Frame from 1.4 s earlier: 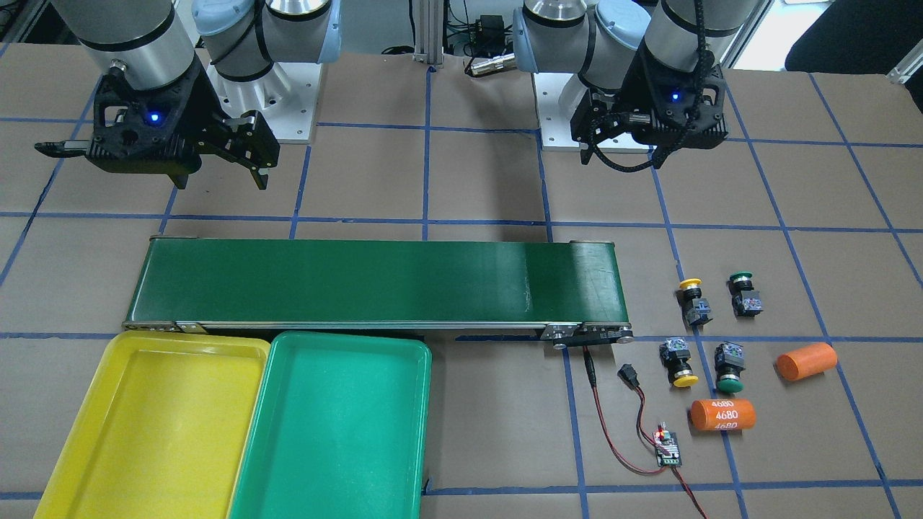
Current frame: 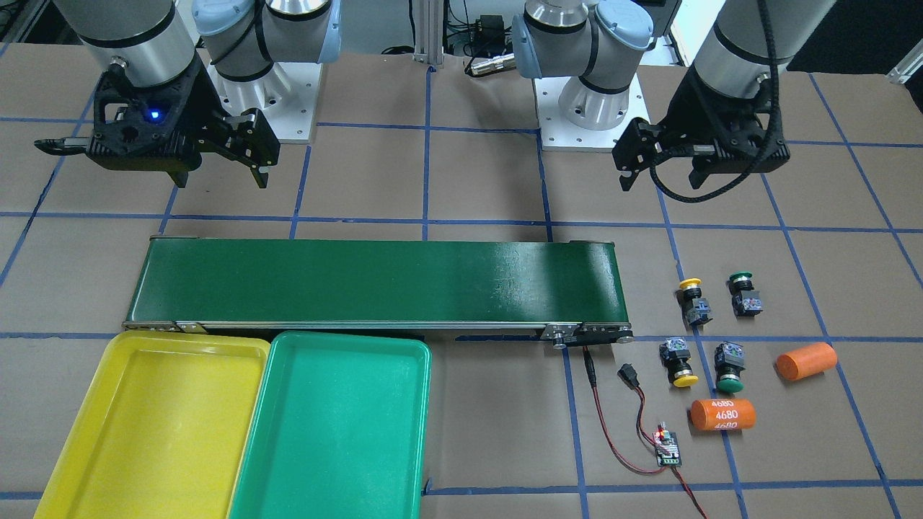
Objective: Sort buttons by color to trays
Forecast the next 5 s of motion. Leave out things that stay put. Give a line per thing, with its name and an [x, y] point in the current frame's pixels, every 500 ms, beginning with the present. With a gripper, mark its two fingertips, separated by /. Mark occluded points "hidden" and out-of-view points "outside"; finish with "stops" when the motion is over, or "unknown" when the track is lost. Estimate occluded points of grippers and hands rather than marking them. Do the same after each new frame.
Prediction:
robot's left gripper: [689, 185]/[626, 186] [721, 193]/[662, 200] [680, 192]/[617, 192] [639, 190]/[574, 183] [640, 191]/[575, 183] [641, 194]/[575, 186] [649, 192]/[583, 185] [667, 198]/[601, 192] [740, 217]/[680, 221] [778, 266]/[724, 277] [813, 296]/[763, 307]

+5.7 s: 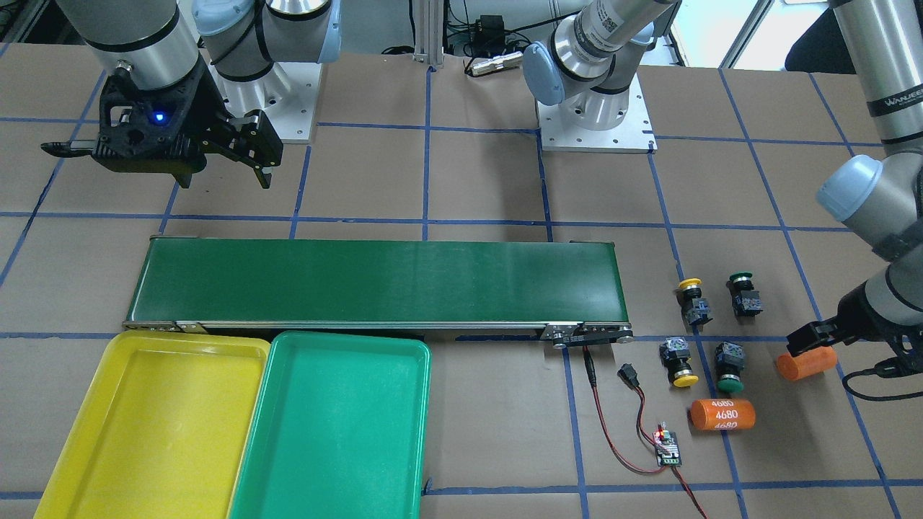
plain orange cylinder: [806, 360] [806, 360] [806, 360] [806, 360] [806, 360] [806, 360] [806, 360] [806, 360] [808, 360] [813, 358] [778, 332]
robot's left gripper: [839, 340]/[791, 351] [840, 353]/[792, 364] [835, 356]/[788, 366] [835, 355]/[787, 366] [835, 355]/[788, 365] [834, 358]/[787, 368] [832, 359]/[785, 369] [832, 359]/[785, 369] [828, 360]/[783, 369] [833, 359]/[787, 366] [822, 339]/[768, 337]

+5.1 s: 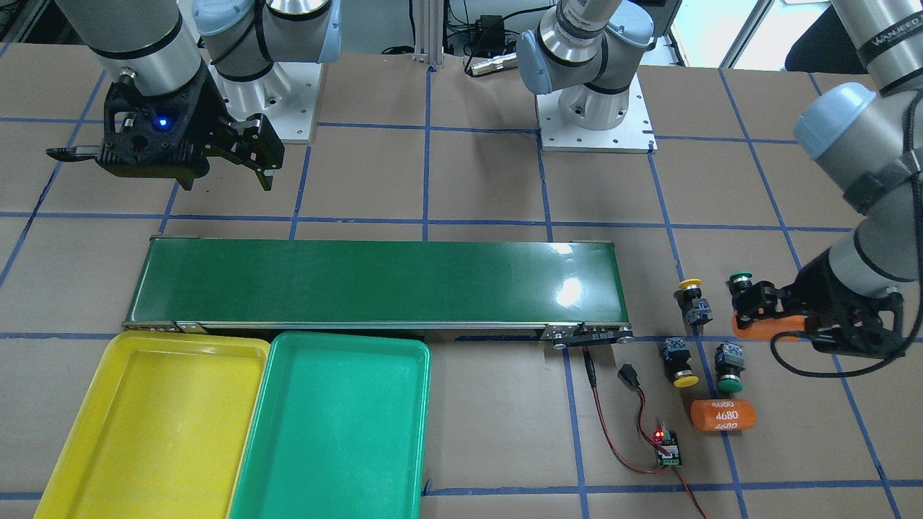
plain orange cylinder: [767, 324] [706, 305] [644, 286] [596, 272] [591, 274] [588, 275] [583, 275] [573, 274] [564, 273] [553, 272] [542, 272]
robot's left gripper: [799, 331]/[743, 326] [684, 290]/[629, 282] [643, 269]/[593, 262] [620, 280]/[570, 273] [620, 276]/[571, 270] [619, 274]/[570, 268] [617, 270]/[565, 264] [641, 265]/[583, 259] [728, 308]/[666, 308] [768, 384]/[704, 381] [781, 410]/[722, 408]
robot's right gripper: [267, 185]/[196, 184] [267, 183]/[195, 182] [262, 183]/[190, 181] [253, 176]/[181, 174] [266, 205]/[198, 203] [276, 227]/[210, 235] [271, 229]/[212, 255] [238, 223]/[189, 263] [175, 214]/[136, 261] [169, 219]/[140, 267] [175, 234]/[151, 281]

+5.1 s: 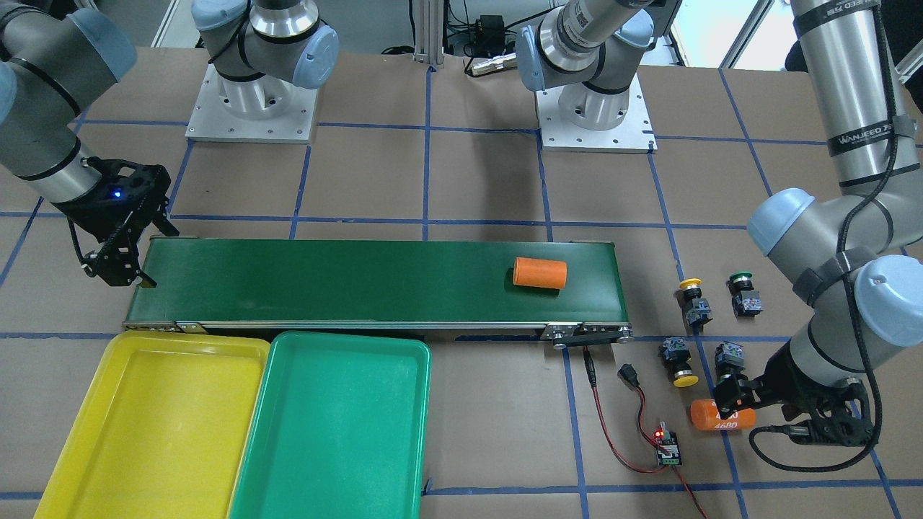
plain orange cylinder: [539, 272] [529, 272] [518, 272] [507, 273] [496, 273] [486, 274] [474, 274] [462, 275] [450, 275] [439, 275] [429, 274]
orange cylinder marked 4680: [723, 415] [723, 415] [723, 415] [723, 415] [723, 415] [723, 415] [714, 388] [703, 351] [692, 313] [654, 288] [604, 270]
robot's left gripper: [781, 414]/[722, 412] [766, 420]/[711, 419] [763, 421]/[708, 419] [759, 420]/[705, 418] [754, 420]/[701, 418] [750, 419]/[697, 417] [744, 416]/[694, 414] [744, 402]/[696, 399] [738, 334]/[684, 329] [656, 273]/[607, 269] [623, 276]/[576, 271]
robot's right gripper: [176, 235]/[155, 282] [203, 234]/[191, 281] [235, 231]/[229, 277] [235, 232]/[229, 279] [235, 233]/[229, 280] [234, 234]/[225, 281] [233, 234]/[223, 282] [212, 246]/[198, 295] [207, 270]/[193, 320] [185, 315]/[169, 369] [235, 253]/[234, 310]

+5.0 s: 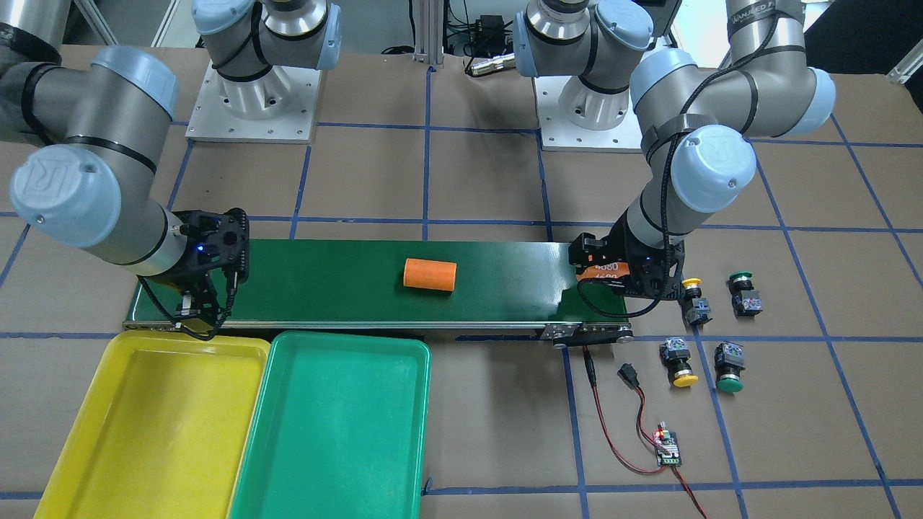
plain orange cylinder: [430, 274] [416, 274] [403, 274] [390, 274] [378, 274] [371, 274] [357, 274] [341, 274] [333, 274] [324, 274] [308, 274]
orange cylinder marked 4680: [604, 270] [591, 276] [578, 282] [565, 285] [553, 284] [547, 284] [533, 284] [517, 284] [510, 284] [501, 284] [486, 284]
yellow push button: [678, 362] [678, 362] [678, 362] [678, 362] [678, 362] [678, 362] [678, 362] [678, 362] [684, 361] [689, 357] [682, 327]
robot's left gripper: [624, 276]/[576, 271] [615, 281]/[564, 274] [619, 271]/[566, 263] [689, 268]/[629, 266] [740, 311]/[683, 309] [730, 344]/[676, 343] [705, 356]/[656, 354] [695, 361]/[648, 359] [693, 360]/[670, 360] [702, 347]/[679, 347] [669, 305]/[644, 304]
robot's right gripper: [234, 253]/[233, 310] [237, 252]/[233, 310] [236, 249]/[230, 307] [238, 262]/[232, 318] [251, 268]/[245, 321] [252, 206]/[245, 254] [246, 180]/[238, 228] [235, 217]/[226, 268] [238, 238]/[237, 290] [249, 224]/[244, 275] [249, 221]/[241, 271]

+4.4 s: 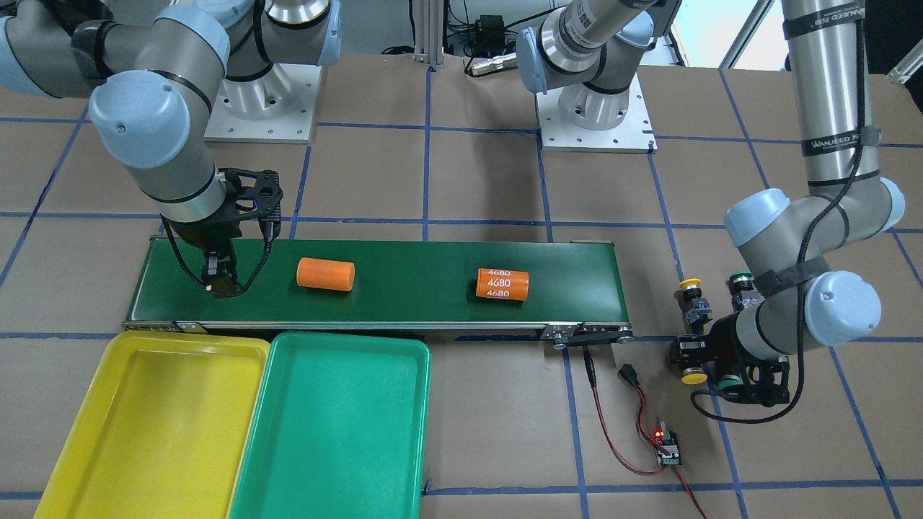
plain orange cylinder: [326, 274] [310, 274] [297, 274] [283, 274] [270, 274] [260, 274] [250, 274] [238, 273] [226, 273] [213, 272] [201, 272]
orange cylinder marked 4680: [503, 284] [488, 284] [474, 284] [460, 284] [447, 284] [439, 284] [431, 284] [417, 284] [403, 283] [390, 283] [381, 283]
yellow push button: [689, 360] [683, 331] [653, 312] [621, 294] [592, 278] [587, 279] [582, 280] [570, 279] [556, 279] [544, 278] [536, 278]
robot's left gripper: [701, 349]/[678, 349] [675, 312]/[650, 311] [621, 275]/[597, 275] [608, 283]/[585, 281] [604, 277]/[581, 274] [620, 275]/[577, 271] [642, 268]/[588, 264] [689, 265]/[633, 263] [726, 270]/[670, 269] [745, 278]/[690, 277] [742, 307]/[691, 305]
robot's right gripper: [247, 225]/[243, 276] [249, 221]/[241, 271] [257, 223]/[250, 274] [257, 230]/[249, 281] [229, 229]/[217, 280] [220, 229]/[208, 280] [216, 233]/[202, 284] [207, 239]/[194, 290] [209, 241]/[197, 291] [228, 240]/[218, 288] [259, 245]/[248, 293]

